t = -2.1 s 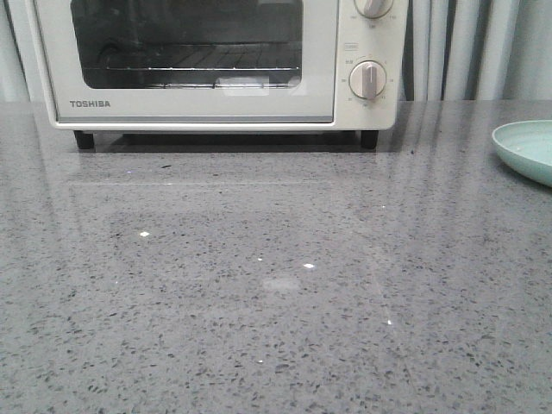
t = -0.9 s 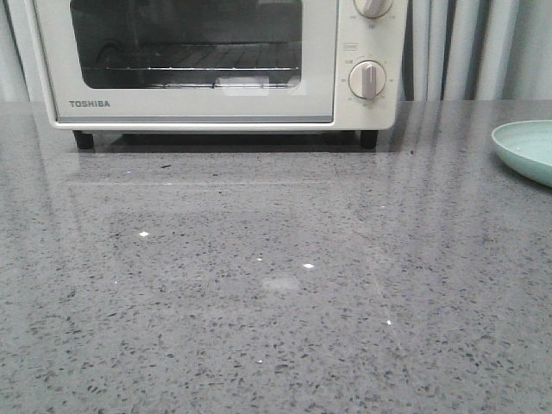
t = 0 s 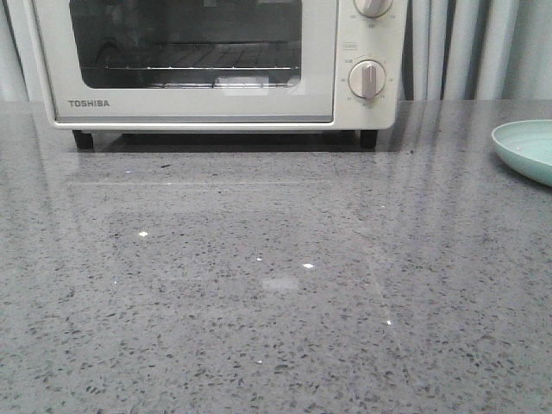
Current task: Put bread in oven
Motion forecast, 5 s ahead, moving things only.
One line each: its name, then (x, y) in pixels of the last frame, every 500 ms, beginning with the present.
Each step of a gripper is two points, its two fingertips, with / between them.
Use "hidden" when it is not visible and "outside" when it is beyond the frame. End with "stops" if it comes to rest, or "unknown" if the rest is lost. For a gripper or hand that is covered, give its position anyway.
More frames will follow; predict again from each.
oven door with glass window: (188, 57) (188, 57) (188, 57) (188, 57) (188, 57) (185, 57) (179, 76) (172, 157) stops

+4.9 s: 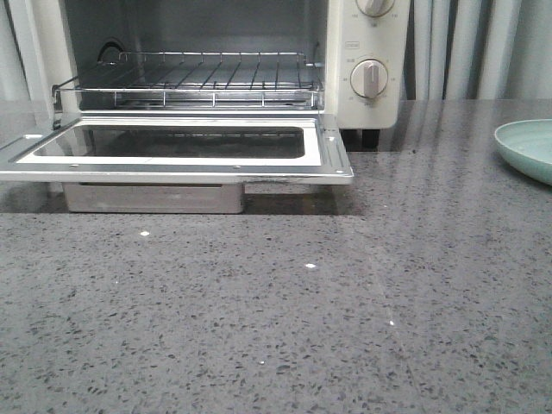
golden croissant bread: hidden hidden hidden hidden hidden (348, 21) (309, 26) (249, 30) (223, 21) (242, 32) (232, 41)
black gripper: outside outside outside outside outside outside outside (254, 17)/(269, 7) outside (236, 20)/(255, 10) (228, 31)/(245, 18)

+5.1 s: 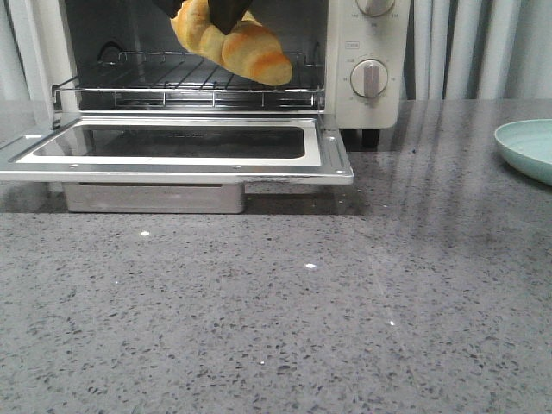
golden croissant bread: (229, 42) (225, 43) (225, 57) stops
black gripper: (226, 34)/(243, 20) (209, 38)/(236, 16) (202, 37)/(235, 8) (180, 15)/(220, 1) outside outside outside outside outside outside outside

